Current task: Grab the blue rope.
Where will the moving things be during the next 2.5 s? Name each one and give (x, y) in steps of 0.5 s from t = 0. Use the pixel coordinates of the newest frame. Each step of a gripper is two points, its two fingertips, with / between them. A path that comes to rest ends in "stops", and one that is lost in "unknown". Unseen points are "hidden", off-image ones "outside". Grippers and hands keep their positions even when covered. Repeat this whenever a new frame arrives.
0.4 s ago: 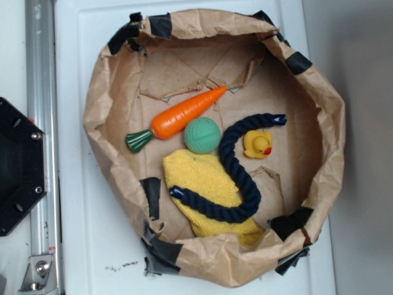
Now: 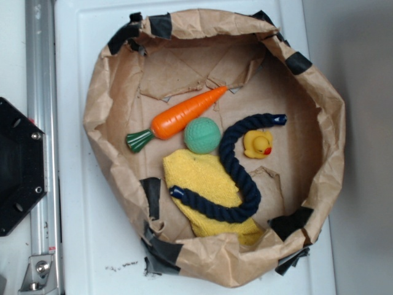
black robot gripper: outside (184, 135)/(224, 117) (230, 172)/(267, 151) (234, 196)/(269, 181) (234, 189)/(262, 175) (233, 179)/(251, 170)

